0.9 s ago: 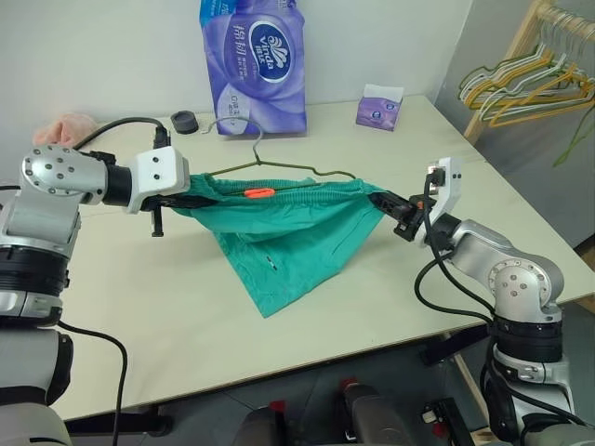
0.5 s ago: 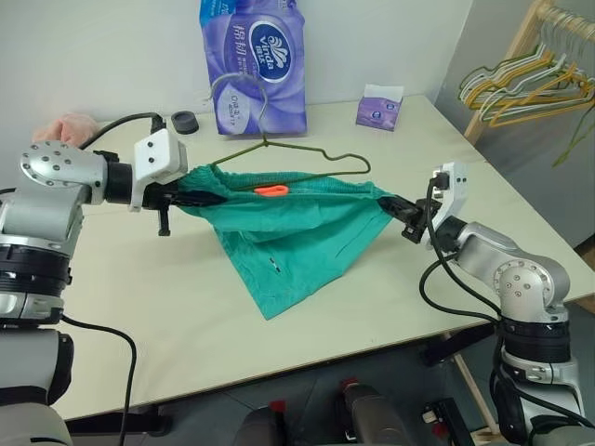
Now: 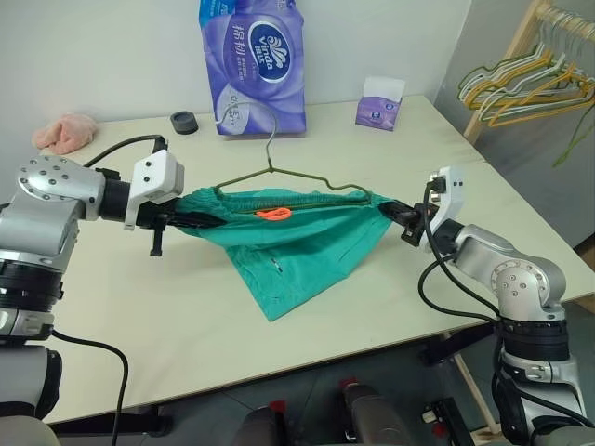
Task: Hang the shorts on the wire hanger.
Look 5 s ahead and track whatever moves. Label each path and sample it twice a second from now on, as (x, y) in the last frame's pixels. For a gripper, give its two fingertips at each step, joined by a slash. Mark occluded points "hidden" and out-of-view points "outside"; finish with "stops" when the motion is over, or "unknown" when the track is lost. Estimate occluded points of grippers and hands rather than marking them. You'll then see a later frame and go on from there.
green shorts: (284, 239) (280, 237) (278, 238) (278, 238) (280, 243) (284, 243) (284, 245) (284, 247) (298, 245) (392, 249) (504, 244)
olive green wire hanger: (275, 177) (266, 176) (257, 188) (258, 189) (259, 195) (268, 201) (271, 201) (275, 201) (302, 192) (458, 201) hidden
left gripper: (227, 222)/(223, 218) (218, 215)/(216, 211) (210, 216)/(207, 213) (209, 221)/(206, 217) (216, 238)/(213, 234) (226, 242)/(222, 239) (233, 244)/(224, 226) (240, 246)/(225, 214) (188, 224)/(166, 191) (284, 244)/(267, 209) (373, 230)/(358, 186)
right gripper: (377, 206)/(380, 203) (372, 204)/(375, 202) (367, 203)/(370, 198) (364, 201)/(368, 196) (364, 220)/(382, 198) (341, 236)/(357, 195) (335, 237)/(346, 211) (329, 238)/(335, 228) (342, 237)/(346, 233) (450, 254)/(453, 250) outside

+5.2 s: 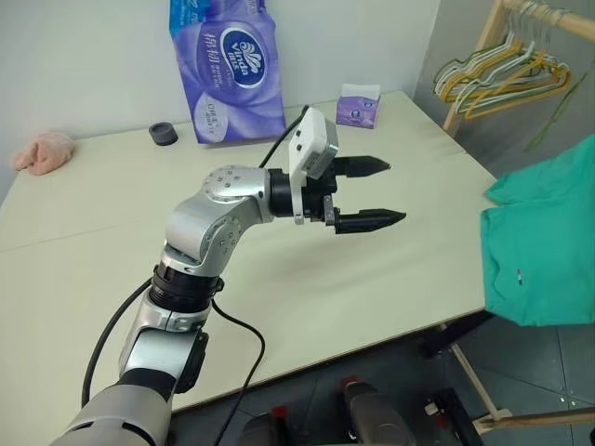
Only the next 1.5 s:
green shorts: (554, 240) (565, 253) (560, 249) (554, 248)
left gripper: (407, 215)/(391, 166) (433, 205)/(423, 148) (430, 202)/(423, 146) (419, 196)/(413, 142)

